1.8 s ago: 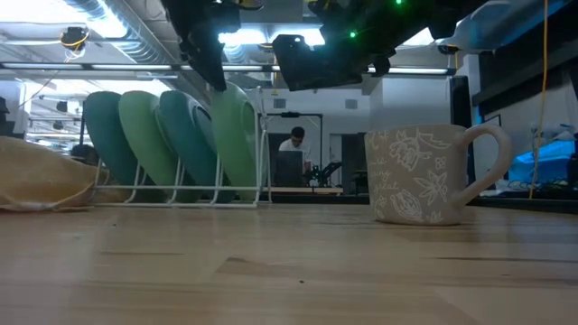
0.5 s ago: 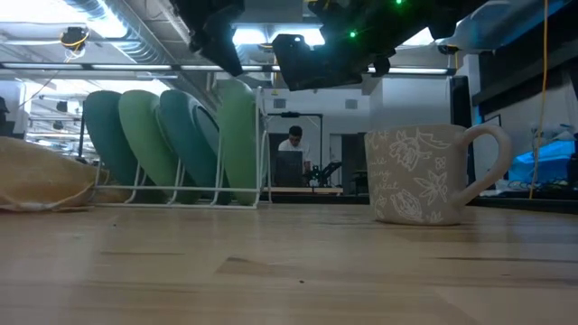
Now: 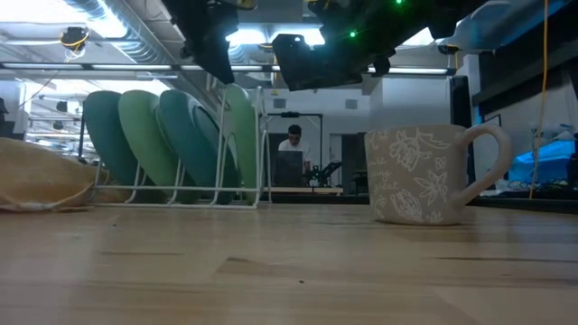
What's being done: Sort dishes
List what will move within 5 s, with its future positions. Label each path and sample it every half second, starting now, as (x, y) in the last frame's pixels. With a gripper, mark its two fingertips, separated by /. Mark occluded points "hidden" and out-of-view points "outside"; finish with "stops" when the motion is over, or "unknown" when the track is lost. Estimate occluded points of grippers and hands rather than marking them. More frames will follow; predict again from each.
light green plate: (239, 143) (236, 143) (239, 143) (241, 144) (240, 144) (235, 143) (224, 142) (218, 142) (213, 142) stops
teal plate: (195, 146) (195, 146) (195, 146) (195, 146) (195, 146) (194, 146) (185, 146) (173, 146) (169, 145) (167, 145) (163, 145)
light green plate: (157, 146) (157, 146) (157, 146) (157, 146) (157, 146) (156, 146) (147, 146) (135, 146) (131, 145) (129, 145) (126, 145)
teal plate: (122, 146) (122, 146) (122, 146) (122, 146) (122, 146) (120, 146) (112, 146) (100, 146) (95, 146) (93, 146) (90, 145)
white wire dish rack: (182, 162) (182, 162) (182, 162) (182, 162) (182, 162) (181, 162) (173, 162) (163, 162) (159, 162) stops
beige cloth: (51, 177) (51, 177) (51, 177) (51, 177) (51, 177) (50, 177) (45, 177) (39, 177) (36, 177) stops
robot's left gripper: (228, 83)/(233, 82) (213, 91)/(217, 90) (226, 86)/(230, 85) (259, 58)/(263, 56) (257, 90)/(262, 90) (237, 89)/(241, 89) (224, 90)/(229, 90) (213, 91)/(217, 91) (211, 92)/(214, 91) (207, 92)/(210, 92) (198, 84)/(199, 84)

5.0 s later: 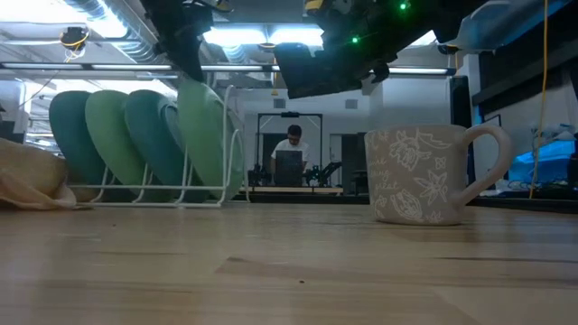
robot's left gripper: (198, 84)/(199, 84) (197, 84)/(198, 84) (195, 84)/(199, 84) (193, 82)/(198, 82) (185, 78)/(189, 79) (211, 65)/(217, 64) (225, 89)/(230, 89) (197, 91)/(202, 93) (189, 91)/(195, 93) (179, 89)/(186, 90) (180, 92)/(186, 91)

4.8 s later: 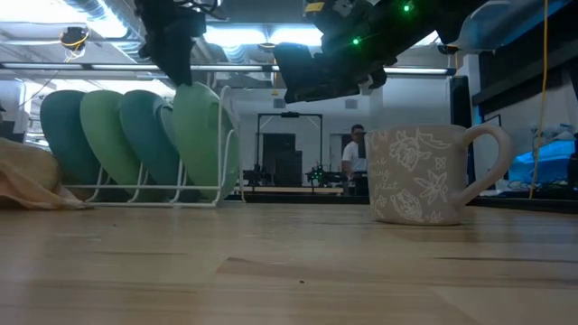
robot's left gripper: (179, 92)/(185, 91) (182, 92)/(188, 90) (174, 94)/(180, 90) (176, 84)/(182, 80) (204, 52)/(210, 46) (231, 89)/(237, 88) (209, 83)/(214, 84) (192, 86)/(197, 88) (189, 84)/(194, 86) (180, 80)/(185, 81) (185, 69)/(190, 67)
robot's right gripper: (289, 100)/(308, 99) (286, 101)/(305, 100) (286, 101)/(305, 100) (288, 104)/(306, 102) (288, 103)/(306, 102) (287, 103)/(306, 102) (288, 104)/(306, 103) (289, 107)/(307, 105) (289, 107)/(307, 105) (288, 107)/(307, 105) (297, 94)/(314, 89)

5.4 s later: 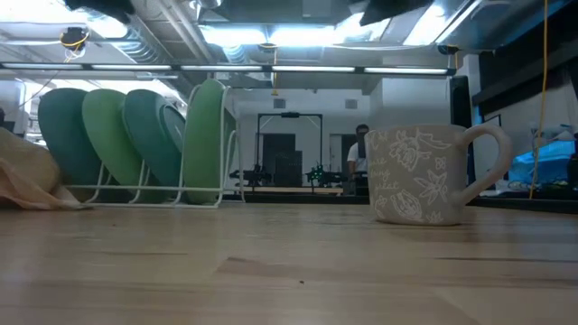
robot's left gripper: (135, 27)/(140, 19) (152, 31)/(149, 16) (167, 70)/(161, 56) (158, 121)/(155, 107) (156, 125)/(155, 109) (145, 147)/(145, 133) (143, 151)/(142, 137) stops
robot's right gripper: (359, 25)/(372, 20) (433, 38)/(445, 38) (458, 122)/(464, 122) (504, 121)/(481, 133) (543, 157)/(507, 168) (568, 112)/(520, 131) (544, 39)/(504, 61) (528, 38)/(497, 55) (538, 85)/(505, 95) stops

